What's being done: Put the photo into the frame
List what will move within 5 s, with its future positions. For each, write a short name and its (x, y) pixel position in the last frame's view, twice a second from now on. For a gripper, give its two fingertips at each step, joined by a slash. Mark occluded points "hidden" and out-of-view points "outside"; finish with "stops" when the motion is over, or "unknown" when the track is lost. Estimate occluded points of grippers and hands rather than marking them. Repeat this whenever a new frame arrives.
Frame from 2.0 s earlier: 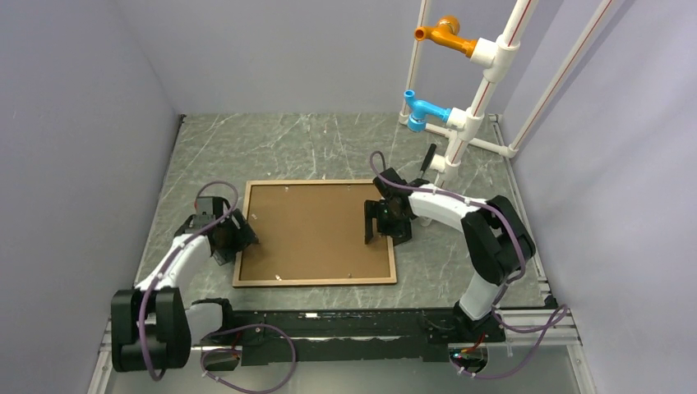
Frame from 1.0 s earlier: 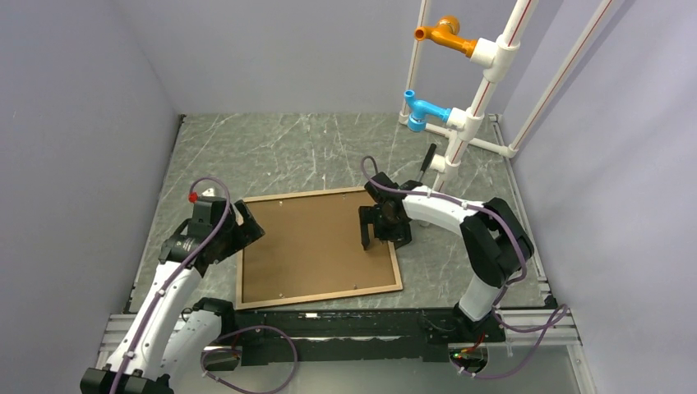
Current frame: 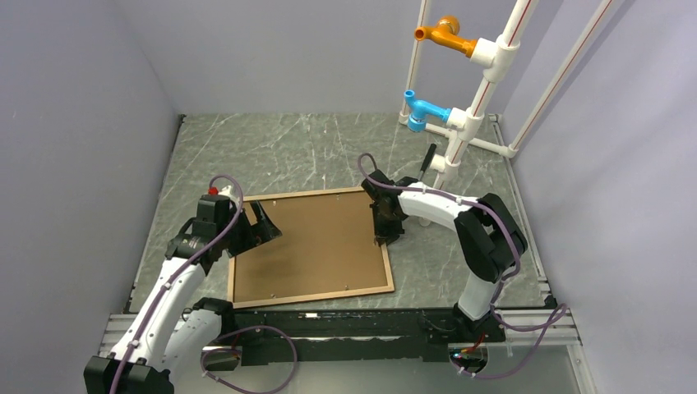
robot's left gripper: (254, 244)/(280, 233) (253, 248)/(279, 236) (252, 248)/(279, 236) (252, 249)/(278, 237) (243, 250)/(272, 238) (223, 244)/(251, 228) (232, 239)/(255, 227) (239, 233)/(243, 231) (232, 233)/(247, 227) (232, 250)/(258, 237) (234, 253)/(260, 239)
robot's right gripper: (381, 244)/(385, 244) (380, 244)/(386, 244) (370, 242)/(387, 241) (381, 241)/(382, 241) (382, 241)/(384, 241) (386, 242)/(389, 242) (385, 242)/(396, 241) (385, 242)/(396, 241) (383, 242)/(399, 241) (384, 260)/(410, 261) (371, 262)/(394, 264)

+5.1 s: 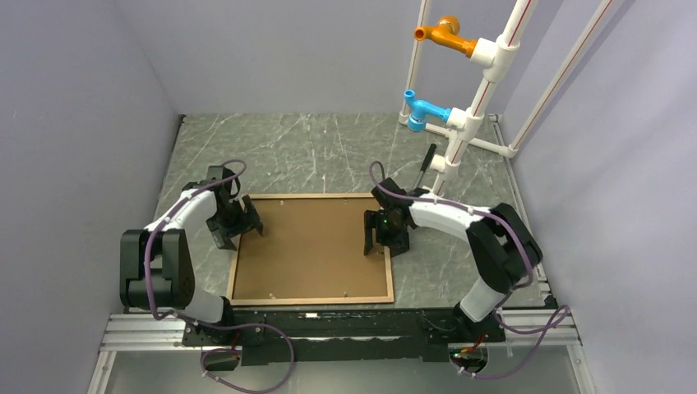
picture frame with photo: (311, 246) (296, 237) (296, 237) (295, 234) (289, 219) (288, 209) (286, 210) (284, 206) (278, 202) (277, 204) (276, 207)
robot's left gripper: (237, 248)/(262, 235) (234, 209)/(260, 197) (238, 221)/(267, 213) (261, 223)/(289, 229) (279, 229)/(306, 247) (296, 238)/(317, 265) (299, 230)/(313, 256) (302, 237)/(305, 245) (298, 230)/(301, 236) (283, 218)/(287, 224) (275, 215)/(280, 221)
robot's right gripper: (364, 253)/(388, 255) (349, 233)/(376, 236) (368, 268)/(393, 268) (375, 273)/(376, 273) (367, 248)/(369, 248) (367, 240)/(369, 240) (366, 239)/(368, 239) (364, 234)/(366, 234) (355, 222)/(369, 224) (355, 206)/(378, 206) (368, 206)/(386, 187)

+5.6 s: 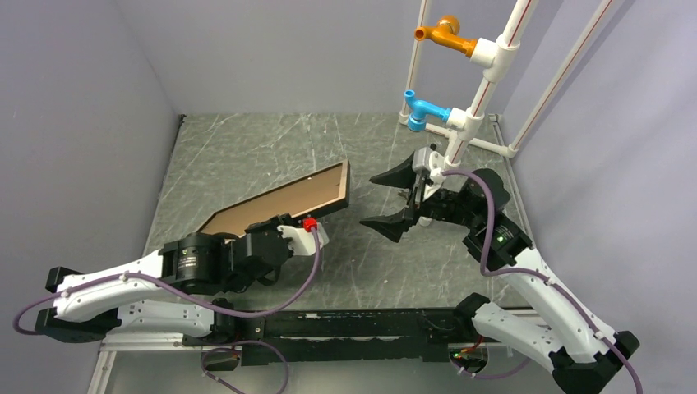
picture frame with photo: (274, 210) (278, 218) (278, 223) (275, 228) (264, 222) (252, 224) (251, 228) (255, 227) (258, 228) stops
robot's left gripper: (280, 218)/(284, 225) (289, 225)/(293, 233) (294, 228)/(297, 236) (293, 205)/(312, 243) (291, 187)/(320, 224) (268, 182)/(301, 212) (274, 198)/(309, 221) (285, 224)/(319, 242) (283, 238)/(314, 248) (293, 245)/(323, 256) (295, 244)/(324, 254)
robot's right gripper: (360, 219)/(369, 180) (350, 233)/(350, 191) (335, 233)/(333, 219) (335, 227)/(333, 217) (329, 218)/(329, 209) (315, 195)/(317, 189) (317, 198)/(320, 195) (325, 191)/(332, 191) (331, 199)/(339, 199) (338, 211)/(355, 210) (340, 211)/(366, 210)

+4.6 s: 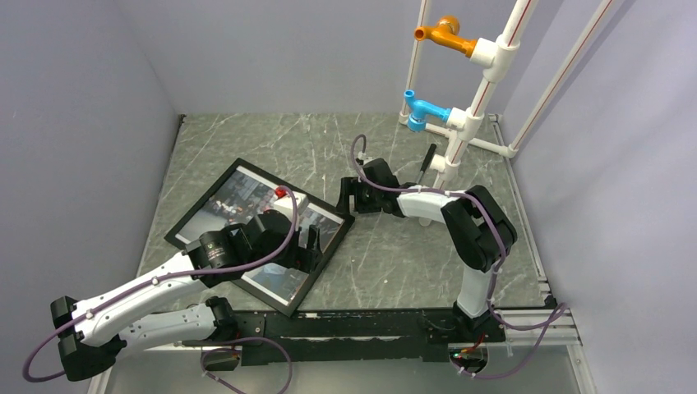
picture frame with photo: (259, 233) (259, 233) (259, 233) (259, 233) (259, 233) (265, 230) (286, 224) (297, 222) (297, 222) (301, 219) (305, 214)
robot's left gripper: (293, 245)/(323, 256) (297, 245)/(326, 253) (283, 243)/(309, 241) (245, 228)/(273, 221) (233, 218)/(263, 212) (232, 221)/(263, 215) (234, 230)/(265, 224) (235, 234)/(266, 228) (237, 242)/(268, 236) stops
robot's right gripper: (336, 210)/(357, 209) (343, 208)/(369, 208) (343, 209)/(371, 210) (328, 234)/(357, 234) (320, 253)/(342, 254) (324, 249)/(335, 250) (363, 215)/(371, 215) (367, 217)/(393, 217) (360, 252)/(383, 251) (366, 251)/(371, 252) (374, 236)/(379, 236)

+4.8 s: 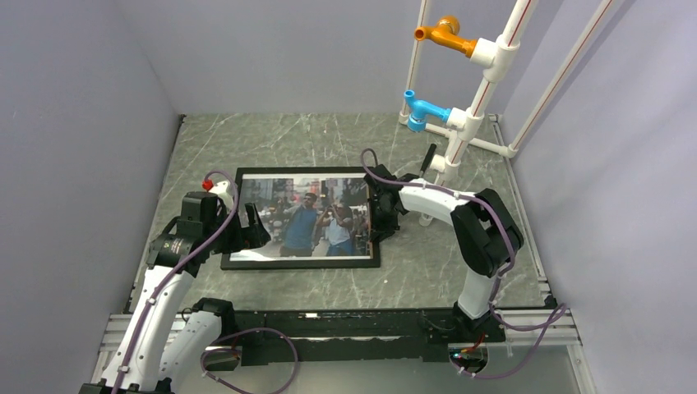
robot's left gripper: (239, 242)/(269, 236) (240, 242)/(269, 236) (240, 242)/(270, 236) (242, 239)/(271, 234) (250, 223)/(277, 223) (253, 218)/(279, 221) (250, 216)/(277, 219) (248, 215)/(276, 218) (249, 217)/(276, 220) (236, 208)/(266, 210) (219, 208)/(252, 207)
robot's right gripper: (373, 239)/(378, 239) (376, 231)/(380, 231) (376, 231)/(380, 231) (364, 214)/(389, 215) (362, 221)/(389, 215) (384, 237)/(408, 223) (404, 225)/(433, 218) (416, 217)/(448, 218) (431, 209)/(458, 217) (455, 206)/(483, 221) (473, 193)/(498, 210)

